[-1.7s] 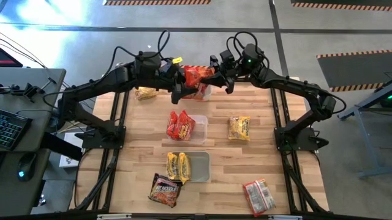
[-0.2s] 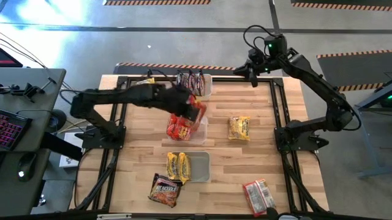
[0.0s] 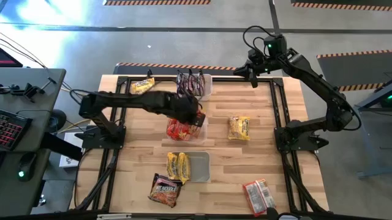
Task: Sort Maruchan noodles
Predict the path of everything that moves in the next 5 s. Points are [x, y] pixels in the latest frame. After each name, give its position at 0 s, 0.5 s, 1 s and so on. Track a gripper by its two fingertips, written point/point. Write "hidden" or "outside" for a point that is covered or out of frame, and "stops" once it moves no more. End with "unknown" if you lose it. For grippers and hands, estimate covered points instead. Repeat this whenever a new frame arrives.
red noodle packet: [195, 121] [195, 124] [191, 126] [185, 126] stops
red noodle packet: [183, 125] [182, 126] [179, 126] [174, 125] stops
red noodle packet: [172, 124] [172, 124] [169, 124] [164, 124] stops
clear plastic container: [188, 129] [188, 129] [185, 129] [180, 128] stops
robot's left gripper: [194, 120]/[196, 120] [190, 123]/[191, 123] [189, 126]/[191, 126] [185, 125]/[187, 126] [183, 125]/[187, 126] [179, 124]/[185, 125] [175, 109]/[180, 111] [164, 91]/[164, 91] [146, 88]/[147, 88] [147, 95]/[147, 95] [146, 90]/[146, 90]
robot's right gripper: [234, 74]/[234, 73] [234, 73]/[234, 73] [234, 74]/[234, 74] [234, 74]/[234, 74] [234, 74]/[234, 74] [234, 74]/[234, 74] [234, 73]/[234, 73] [233, 70]/[233, 70] [229, 65]/[229, 65] stops

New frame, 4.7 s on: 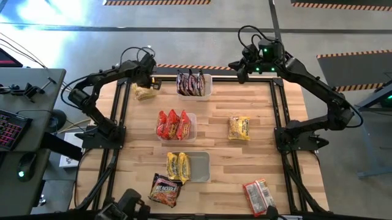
yellow noodle packet: [145, 90] [147, 92] [149, 95] [149, 96] [149, 97] [154, 93] [160, 86] [159, 87] [163, 95] stops
robot's left gripper: [147, 86]/[147, 86] [149, 94]/[149, 94] [149, 86]/[150, 87] [147, 85]/[152, 88] [152, 90]/[156, 93] [156, 92]/[156, 92] [157, 82]/[157, 82] [158, 78]/[158, 78] [163, 75]/[163, 75] [155, 85]/[156, 85] [149, 99]/[153, 101]
robot's right gripper: [229, 66]/[229, 66] [229, 66]/[229, 66] [229, 66]/[229, 66] [228, 67]/[228, 67] [228, 67]/[228, 67] [228, 67]/[228, 67] [221, 75]/[221, 75] [197, 88]/[198, 84] [185, 89]/[188, 83] [187, 89]/[189, 84] [190, 86]/[192, 79]

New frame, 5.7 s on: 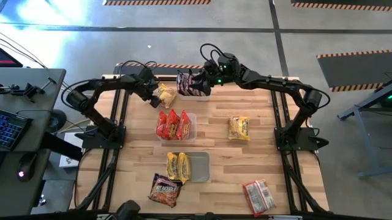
yellow noodle packet: [164, 95] [162, 93] [159, 89] [159, 73] [176, 71] [182, 70] [186, 69] [192, 64] [199, 54] [202, 54] [203, 53]
robot's left gripper: [153, 99]/[158, 103] [159, 103]/[159, 103] [156, 95]/[156, 95] [156, 79]/[156, 79] [174, 83]/[174, 83] [185, 84]/[185, 84] [185, 84]/[185, 85] [180, 84]/[181, 87] [187, 67]/[191, 70] [190, 56]/[194, 60] [198, 55]/[201, 60]
robot's right gripper: [190, 86]/[192, 80] [190, 86]/[192, 80] [190, 87]/[192, 82] [192, 82]/[194, 83] [192, 70]/[193, 77] [191, 67]/[190, 75] [190, 70]/[189, 74] [198, 57]/[196, 59] [205, 56]/[202, 54] [208, 54]/[204, 53] [208, 54]/[204, 52]

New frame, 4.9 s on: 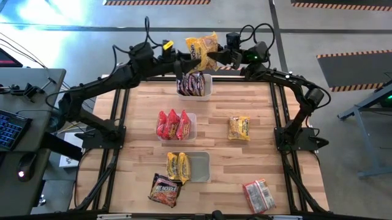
yellow noodle packet: [203, 53] [203, 53] [203, 54] [195, 66] [196, 106] [197, 149] [192, 165] [191, 165] stops
robot's left gripper: [198, 56]/[201, 60] [198, 54]/[200, 58] [198, 56]/[199, 58] [189, 64]/[190, 66] [191, 106]/[195, 107] [194, 143]/[199, 144] [187, 161]/[192, 161] [185, 160]/[190, 160] [184, 163]/[189, 162] [184, 166]/[190, 166] [180, 165]/[189, 167]
robot's right gripper: [208, 54]/[204, 52] [208, 54]/[204, 52] [209, 55]/[203, 52] [222, 51]/[218, 48] [233, 49]/[233, 49] [239, 54]/[239, 54] stops

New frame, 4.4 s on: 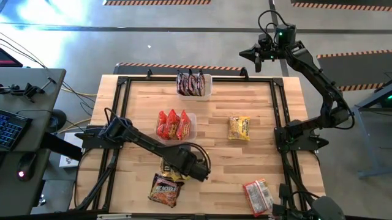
black and orange noodle packet: [165, 190] [165, 190] [165, 190] [165, 190] [165, 190] [165, 190] [165, 190] [166, 192] [166, 199] [164, 197] [165, 175]
robot's left gripper: [184, 166]/[189, 166] [180, 165]/[189, 167] [185, 159]/[193, 163] [184, 154]/[184, 154] [153, 186]/[153, 186] [147, 188]/[147, 188] [154, 175]/[156, 179] [157, 178]/[159, 185] [159, 188]/[159, 190] [158, 199]/[158, 199] [157, 181]/[157, 181]
robot's right gripper: [240, 54]/[240, 54] [240, 54]/[240, 54] [239, 55]/[239, 55] [238, 62]/[238, 62] [229, 71]/[229, 71] [225, 78]/[225, 78] [226, 81]/[226, 81] [226, 82]/[226, 82] [226, 82]/[226, 82] [225, 83]/[225, 83] [221, 90]/[221, 90]

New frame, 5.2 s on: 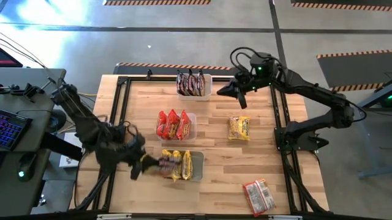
black and orange noodle packet: [165, 166] [173, 157] [181, 147] [181, 147] [181, 147] [182, 143] [186, 124] [189, 105] [195, 84] [205, 64] [212, 57]
robot's left gripper: [160, 164]/[160, 164] [168, 114]/[168, 114] [171, 122]/[171, 123] [179, 142]/[180, 150] [184, 147]/[183, 157] [183, 144]/[183, 153] [181, 148]/[181, 148] [182, 125]/[182, 126] [189, 84]/[189, 84] [202, 69]/[202, 69] [204, 63]/[204, 63]
robot's right gripper: [218, 93]/[218, 93] [209, 105]/[209, 105] [208, 110]/[206, 108] [207, 107]/[205, 104] [209, 106]/[207, 104] [210, 105]/[208, 103] [210, 105]/[208, 103] [218, 93]/[215, 90] [222, 97]/[215, 91] [231, 75]/[221, 70] [222, 65]/[215, 57]

